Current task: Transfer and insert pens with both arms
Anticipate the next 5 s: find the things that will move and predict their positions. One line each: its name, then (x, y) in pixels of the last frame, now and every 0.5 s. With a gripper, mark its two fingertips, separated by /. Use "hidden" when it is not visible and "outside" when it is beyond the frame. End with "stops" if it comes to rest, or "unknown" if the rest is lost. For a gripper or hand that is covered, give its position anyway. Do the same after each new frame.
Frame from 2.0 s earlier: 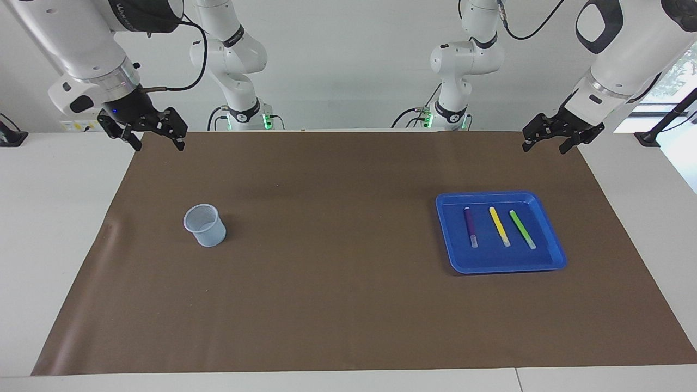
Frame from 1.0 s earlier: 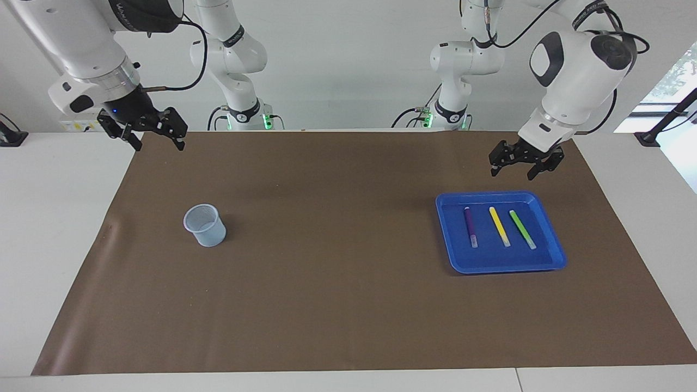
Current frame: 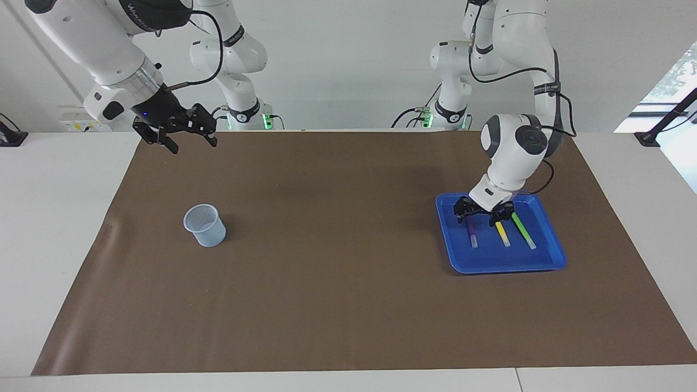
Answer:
purple pen: (470, 226) (470, 226) (470, 226) (459, 219) (434, 207) (400, 200) (373, 194) (370, 192) (370, 192) (370, 192) (364, 192)
robot's left gripper: (460, 222)/(489, 225) (457, 230)/(479, 233) (467, 233)/(473, 233) (474, 227)/(479, 226) (434, 214)/(438, 211) (401, 207)/(402, 203) (373, 200)/(375, 196) (372, 199)/(374, 195) (373, 199)/(375, 195) (375, 199)/(377, 195) (383, 208)/(396, 191)
robot's right gripper: (178, 151)/(214, 144) (233, 160)/(262, 152) (279, 163)/(303, 156) (323, 167)/(340, 161) (347, 166)/(365, 160) (349, 176)/(364, 173) (357, 176)/(369, 173) (354, 179)/(365, 176) (355, 180)/(364, 178) (358, 181)/(362, 180) (352, 181)/(356, 180)

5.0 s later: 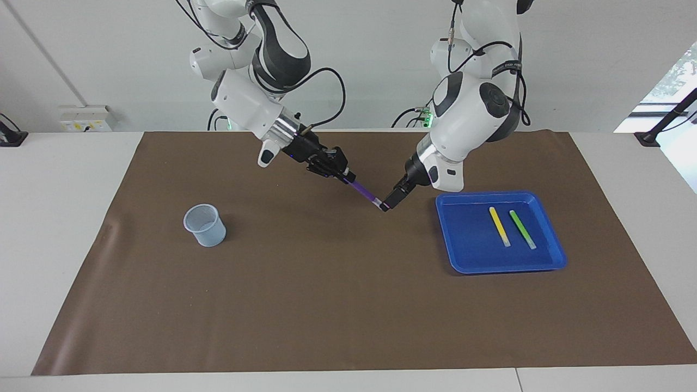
purple pen: (364, 192) (277, 188) (208, 197) (195, 206) (199, 212) (203, 218) stops
yellow pen: (500, 226) (500, 226) (500, 226) (500, 226) (500, 226) (501, 227) (481, 219) (441, 213) (395, 211) (366, 207) (351, 201)
robot's left gripper: (385, 209)/(400, 192) (423, 215)/(448, 207) (475, 223)/(503, 222) (489, 223)/(517, 225) (488, 227)/(505, 228) (497, 229)/(501, 230) (487, 219)/(491, 218) (438, 215)/(441, 212) (394, 215)/(395, 211) (366, 211)/(367, 208) (350, 205)/(351, 201)
robot's right gripper: (348, 181)/(352, 180) (267, 177)/(274, 176) (191, 189)/(198, 187) (183, 197)/(190, 195) (189, 204)/(196, 202) (190, 206)/(198, 204) (177, 203)/(209, 194) (238, 181)/(267, 170) (287, 181)/(305, 174) (324, 184)/(338, 179) (323, 190)/(336, 186)

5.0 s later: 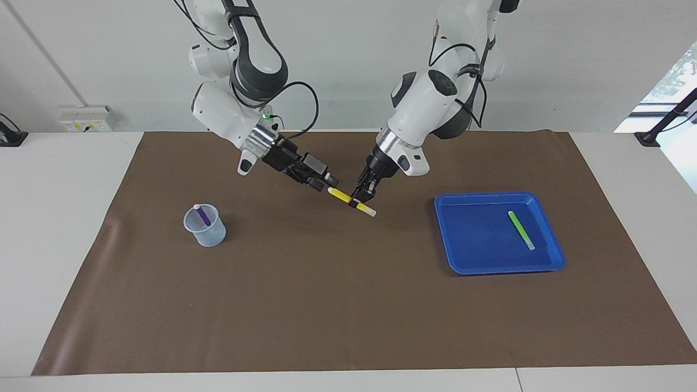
yellow pen: (352, 201) (345, 198) (344, 198) (345, 198) (346, 199) (327, 198) (275, 193) (201, 201) (192, 211) (195, 214) (198, 217)
robot's left gripper: (351, 205)/(352, 201) (344, 201)/(345, 197) (344, 201)/(345, 198) (346, 202)/(346, 199) (346, 203)/(347, 199) (357, 210)/(366, 195) (412, 215)/(433, 203) (471, 221)/(497, 217) (503, 226)/(528, 223) (504, 230)/(526, 227) (515, 229)/(520, 229)
robot's right gripper: (323, 189)/(337, 185) (326, 191)/(337, 189) (329, 191)/(337, 189) (332, 190)/(339, 189) (334, 191)/(337, 190) (329, 190)/(333, 189) (264, 188)/(270, 186) (177, 196)/(185, 193) (182, 208)/(189, 205) (183, 206)/(191, 203) (180, 213)/(199, 204)

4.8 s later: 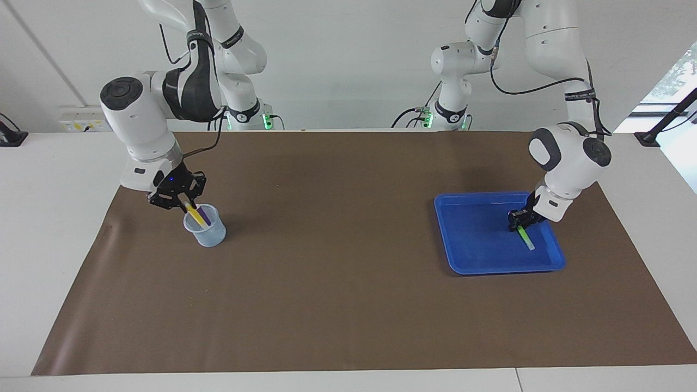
green pen: (522, 230) (520, 224) (506, 216) (437, 207) (380, 202) (355, 201) (349, 200) (346, 200) (349, 198) (294, 191) (230, 193)
robot's left gripper: (511, 230)/(522, 228) (516, 228)/(521, 227) (503, 215)/(507, 212) (430, 208)/(432, 204) (375, 204)/(377, 200) (349, 204)/(350, 200) (340, 200)/(341, 196) (343, 202)/(343, 198) (340, 201)/(341, 194) (367, 202)/(382, 188) (427, 198)/(450, 190)
robot's right gripper: (186, 211)/(194, 207) (169, 213)/(202, 198) (210, 203)/(242, 187) (273, 189)/(301, 181) (301, 189)/(318, 183) (323, 186)/(338, 182) (325, 188)/(336, 185) (329, 189)/(332, 188) (330, 187)/(333, 187) (290, 181)/(295, 180) (212, 189)/(218, 187)

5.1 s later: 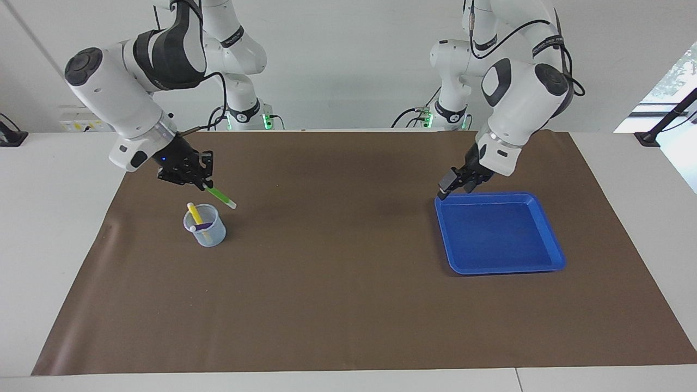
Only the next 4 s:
green pen: (217, 194) (199, 200) (194, 207) (199, 215) (204, 230) stops
robot's left gripper: (441, 198)/(465, 191) (496, 186)/(525, 184) (524, 165)/(556, 164) (533, 145)/(567, 145) (527, 141)/(562, 142) (527, 141)/(562, 142) (530, 144)/(565, 145) stops
robot's right gripper: (205, 188)/(211, 186) (182, 189)/(189, 187) (179, 198)/(185, 195) (181, 199)/(191, 195) (158, 192)/(194, 178) (147, 155)/(188, 142) (144, 145)/(185, 136) (150, 141)/(190, 139) (146, 140)/(185, 139)

